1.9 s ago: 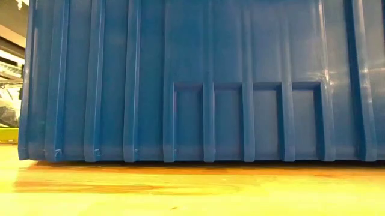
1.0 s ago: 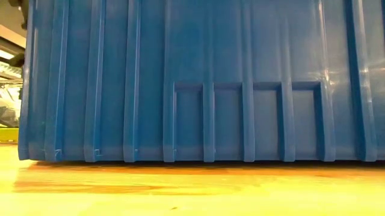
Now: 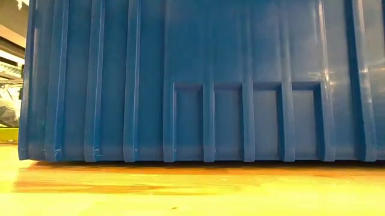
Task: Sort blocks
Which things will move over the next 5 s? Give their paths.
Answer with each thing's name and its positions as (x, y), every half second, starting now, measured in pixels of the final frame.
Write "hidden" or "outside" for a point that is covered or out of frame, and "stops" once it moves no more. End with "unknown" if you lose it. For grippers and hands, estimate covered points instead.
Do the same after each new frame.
blue plastic bin: (205, 80) (201, 81) (197, 81) (194, 82) (194, 82) (194, 82) (194, 82) (195, 82) (195, 82) (195, 82) (200, 80)

